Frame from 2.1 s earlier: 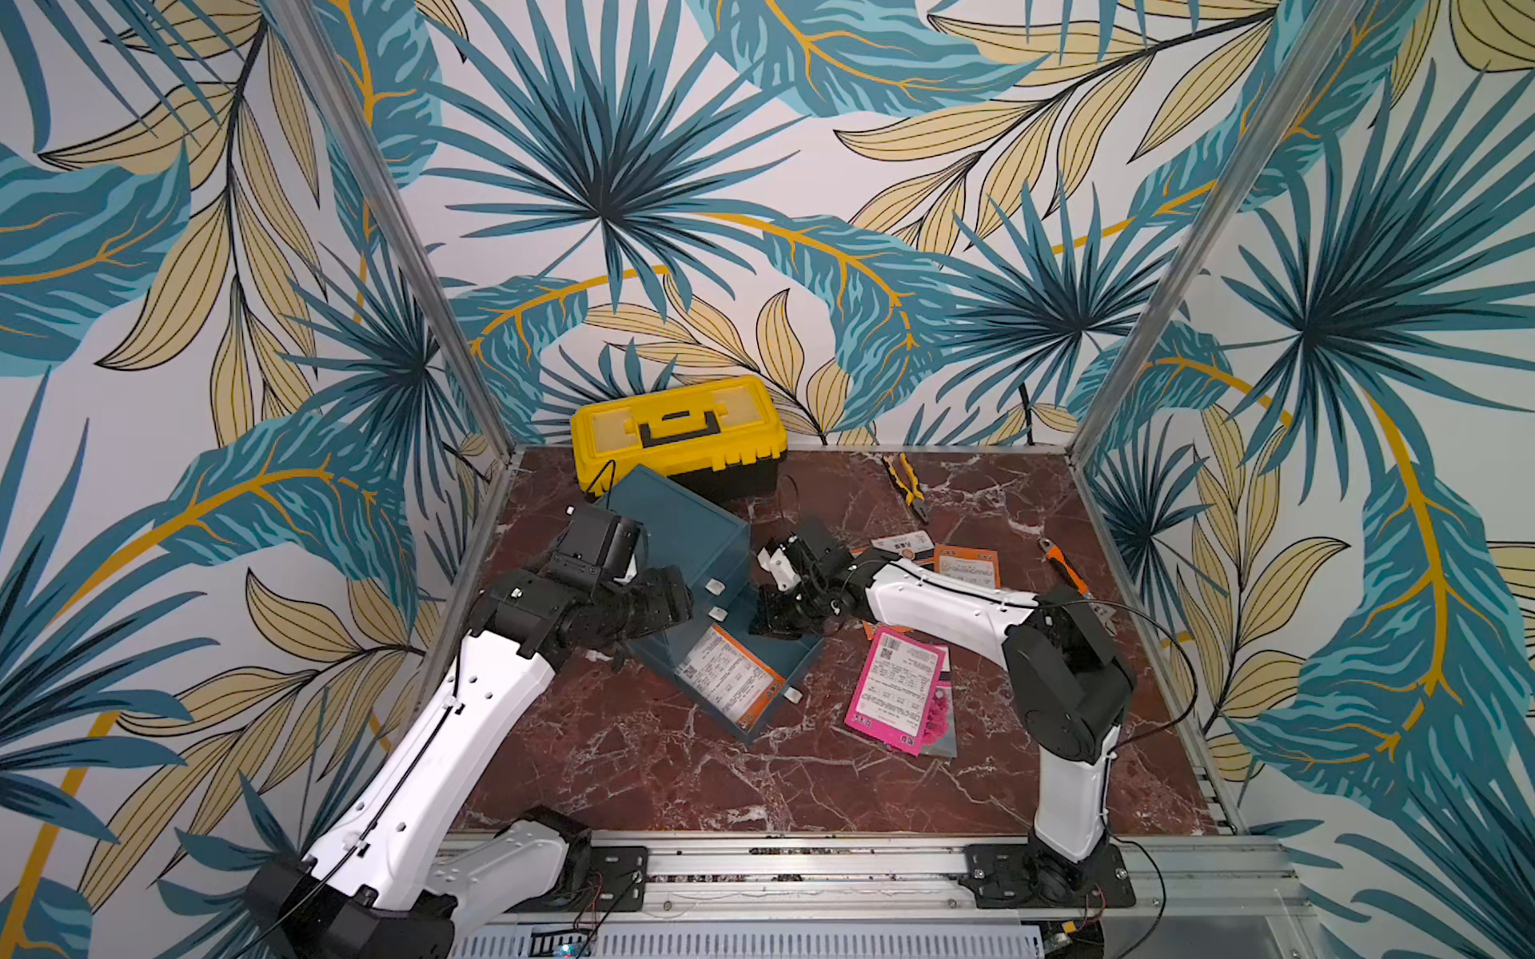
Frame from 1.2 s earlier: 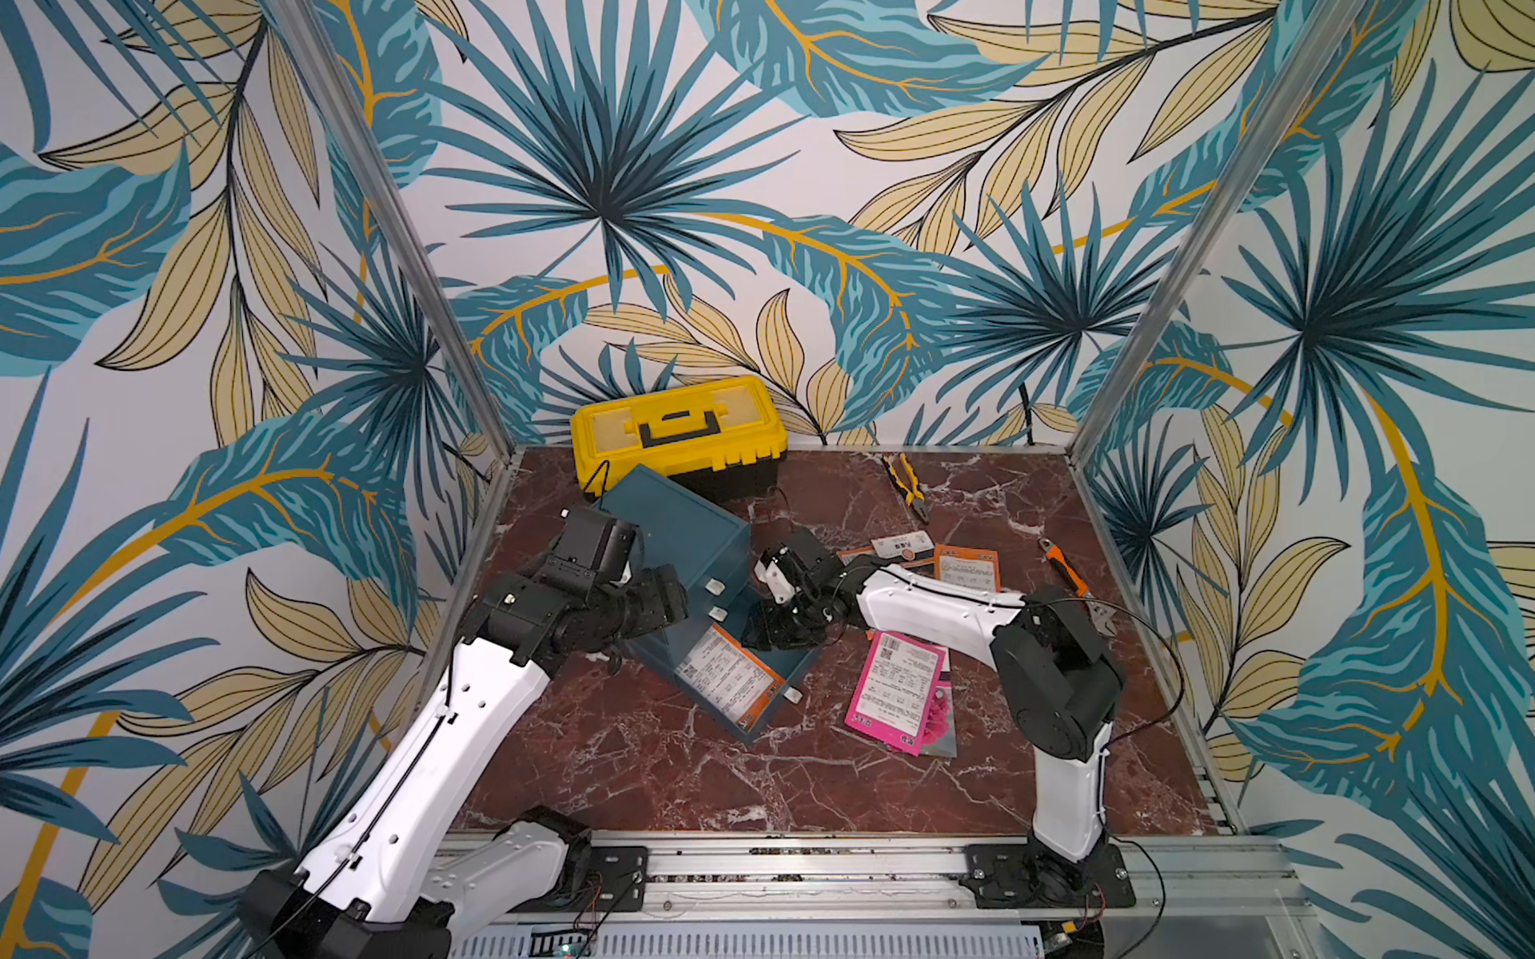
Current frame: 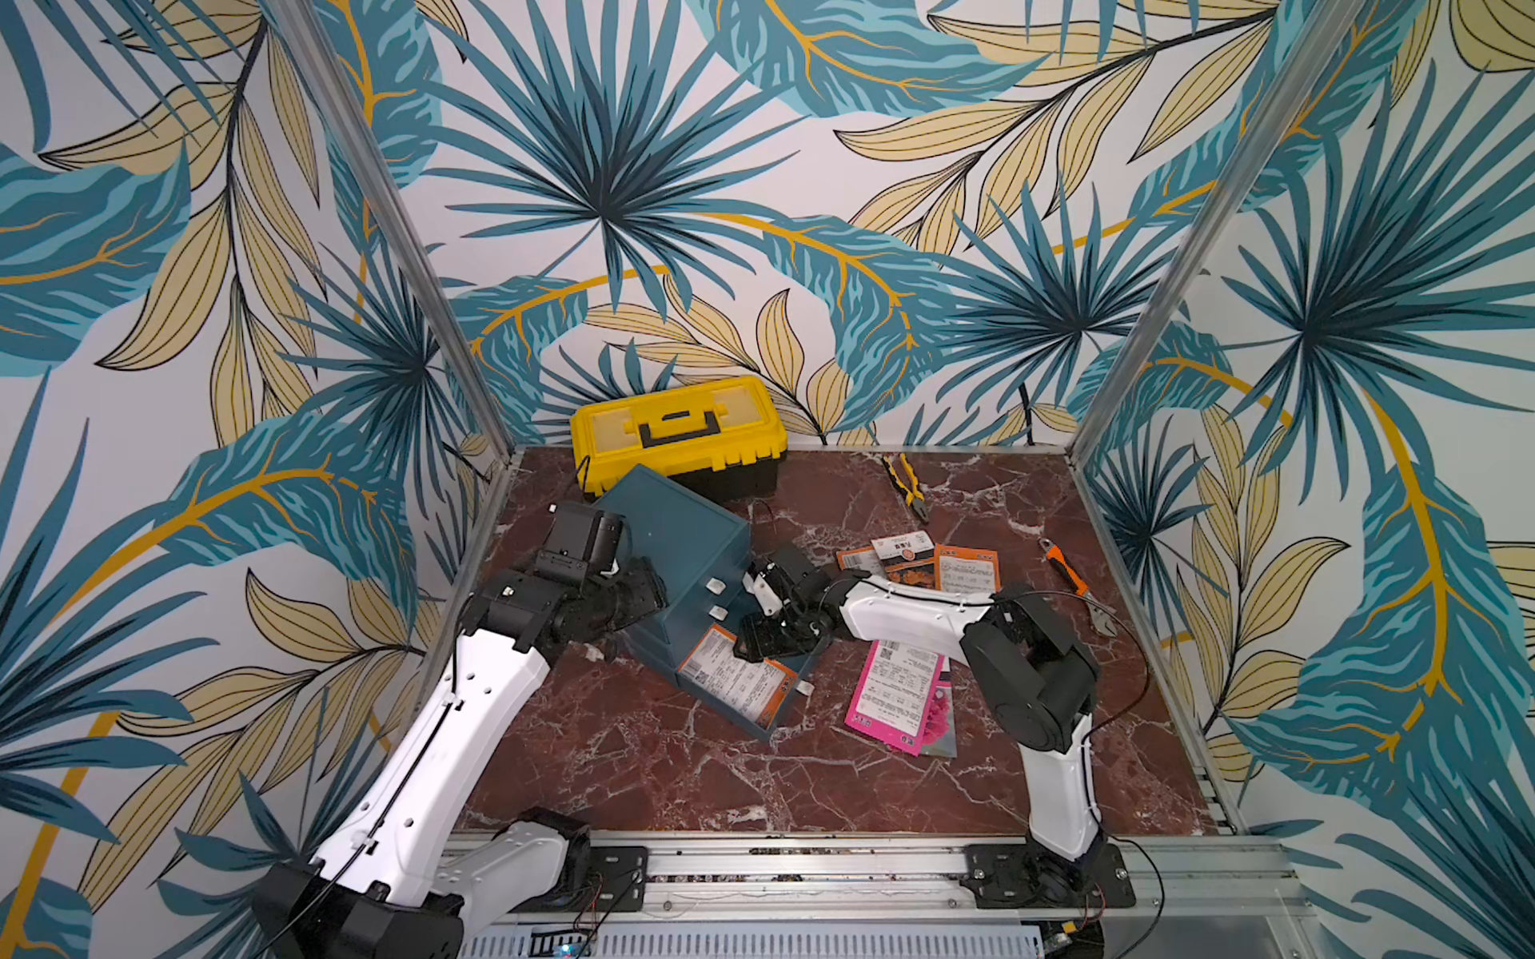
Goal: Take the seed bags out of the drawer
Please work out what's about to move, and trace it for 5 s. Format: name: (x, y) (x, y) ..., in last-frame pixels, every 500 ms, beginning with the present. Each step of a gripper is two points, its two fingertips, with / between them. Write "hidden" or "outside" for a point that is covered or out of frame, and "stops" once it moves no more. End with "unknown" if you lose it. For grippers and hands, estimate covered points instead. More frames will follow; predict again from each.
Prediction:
orange seed bag: (736, 676) (732, 676) (729, 674) (733, 665) (740, 654) (747, 650) (793, 636) (868, 616) (946, 595) (969, 593) (971, 595)
robot's right gripper: (735, 653)/(761, 649) (730, 666)/(748, 663) (735, 670)/(735, 670) (744, 649)/(744, 649) (748, 633)/(748, 633) (760, 640)/(761, 640) (803, 635)/(803, 635) (926, 582)/(927, 582) (980, 575)/(980, 575) (992, 584)/(995, 585) (993, 594)/(1014, 599)

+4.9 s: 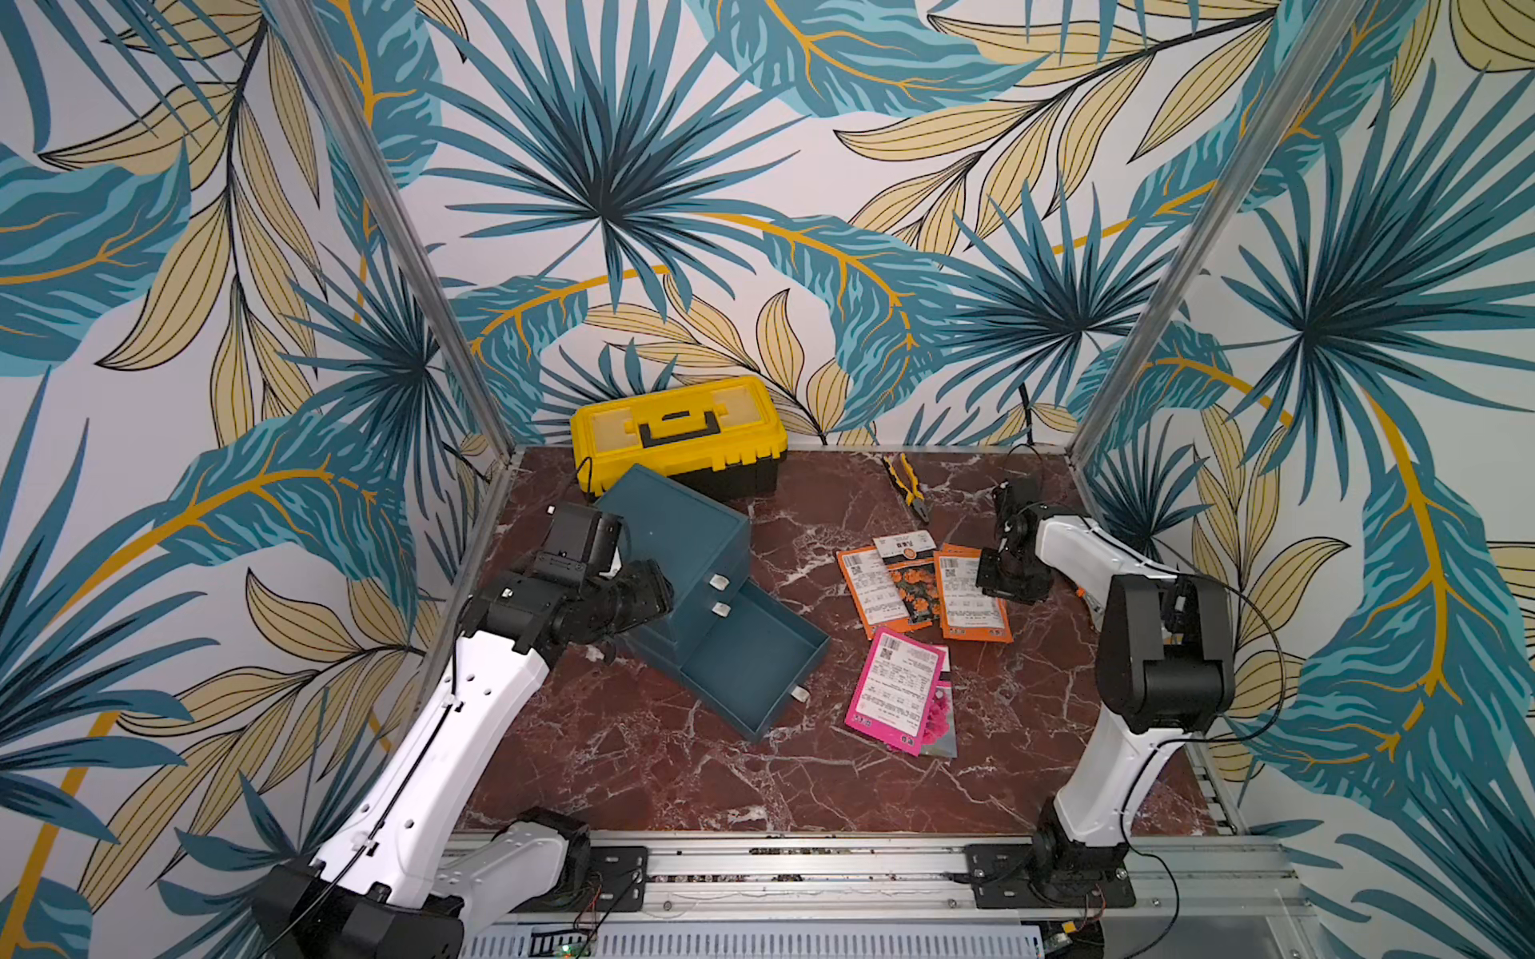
teal drawer: (746, 657) (746, 657) (746, 657) (746, 657) (746, 657) (741, 651) (722, 640) (700, 629) (679, 620) (669, 616) (667, 618)
robot's left gripper: (632, 609)/(672, 591) (631, 610)/(672, 591) (629, 611)/(671, 593) (627, 615)/(670, 596) (625, 619)/(667, 601) (626, 620)/(668, 601) (626, 620)/(667, 601) (625, 621)/(667, 602) (624, 623)/(666, 603) (620, 624)/(662, 604) (596, 613)/(646, 591)
robot's right gripper: (994, 593)/(1012, 598) (969, 589)/(994, 598) (873, 653)/(897, 659) (849, 674)/(865, 678) (829, 680)/(835, 682) (807, 663)/(811, 664) (774, 645)/(779, 647) (751, 630)/(756, 633) (726, 613)/(729, 615) (719, 606)/(722, 609) (744, 608)/(750, 612)

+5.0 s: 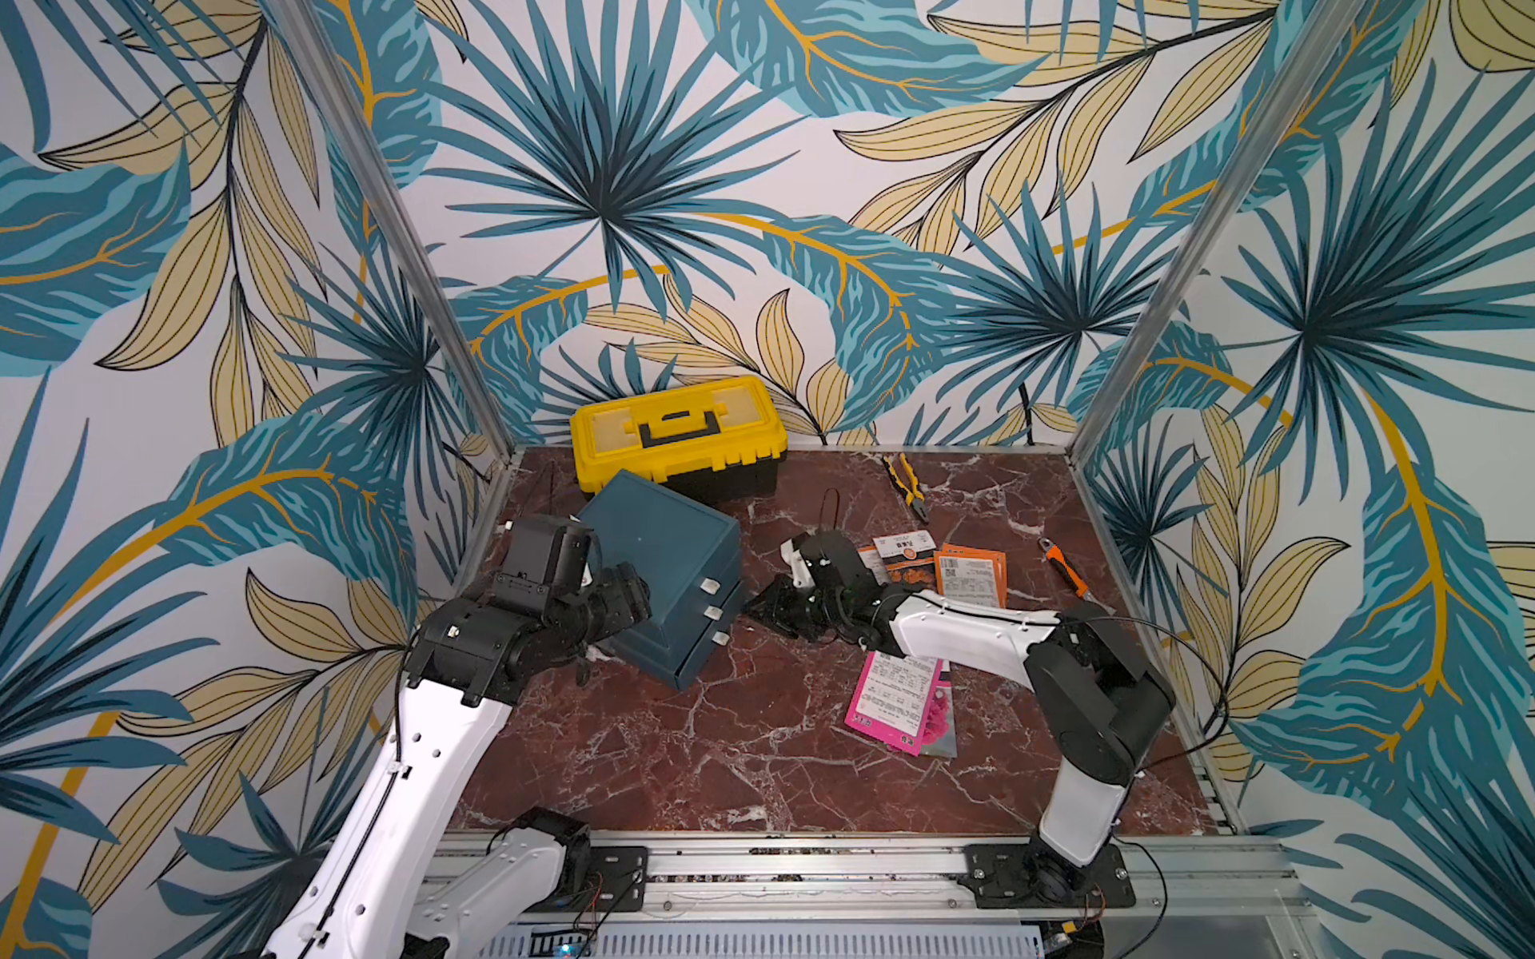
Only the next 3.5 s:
teal drawer cabinet: (657, 575) (652, 575) (648, 575) (644, 573) (649, 567) (657, 559) (667, 550) (673, 545)
robot's left gripper: (596, 612)/(646, 590) (589, 620)/(640, 597) (540, 592)/(616, 566) (464, 589)/(551, 565) (502, 656)/(574, 628) (525, 626)/(590, 606) (547, 591)/(609, 581) (546, 586)/(608, 576)
robot's right gripper: (743, 611)/(749, 614) (719, 620)/(724, 623) (770, 613)/(785, 619) (942, 485)/(1022, 482) (977, 535)/(1048, 537) (972, 578)/(1034, 583) (962, 571)/(1021, 575) (961, 568)/(1020, 572)

